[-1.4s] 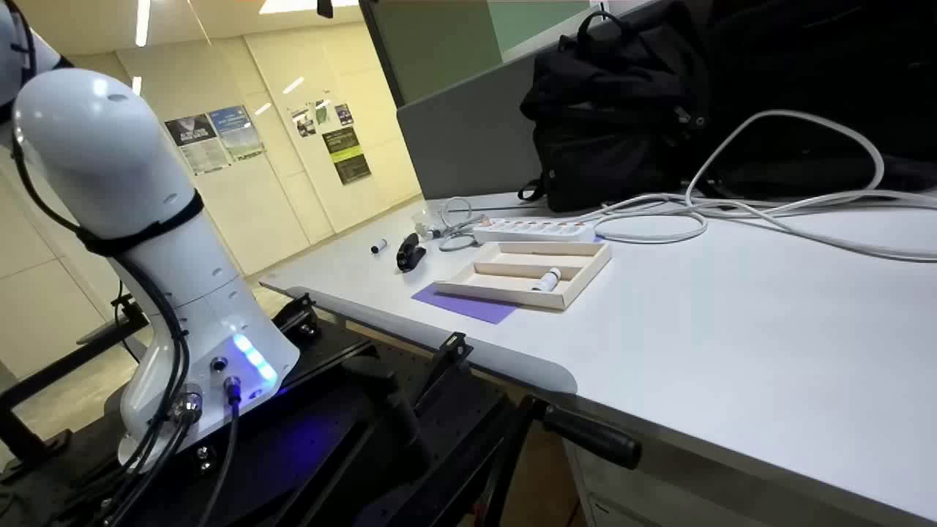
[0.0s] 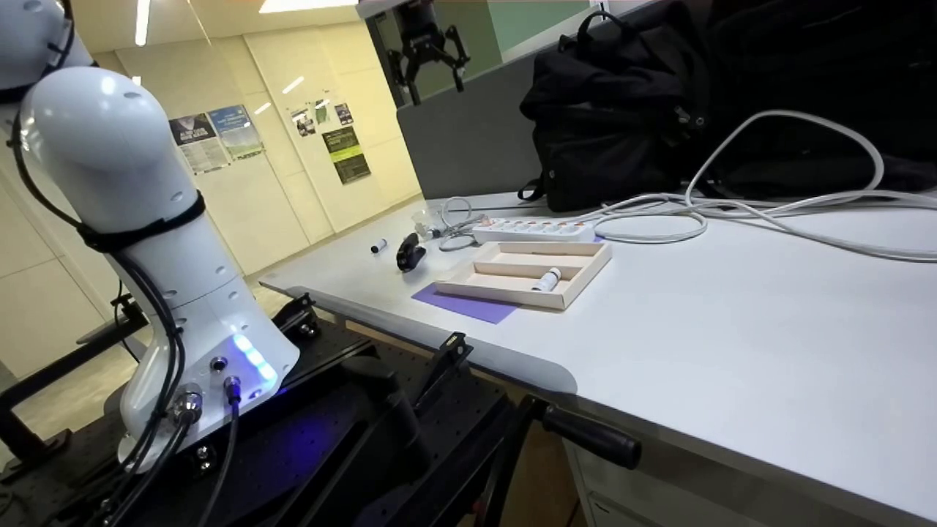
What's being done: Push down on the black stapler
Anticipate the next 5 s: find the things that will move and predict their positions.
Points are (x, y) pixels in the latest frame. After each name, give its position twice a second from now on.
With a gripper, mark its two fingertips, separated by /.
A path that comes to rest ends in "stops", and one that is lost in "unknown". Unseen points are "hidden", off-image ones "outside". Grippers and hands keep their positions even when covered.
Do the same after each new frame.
robot gripper: (417, 104)/(461, 91) (401, 167)/(439, 162) (397, 187)/(434, 185) (406, 197)/(430, 195) (410, 215)/(419, 213) (410, 228)/(414, 227) (410, 235)/(414, 233) (411, 240)/(415, 239) (411, 240)/(416, 238) (406, 222)/(413, 221) (400, 203)/(410, 203)

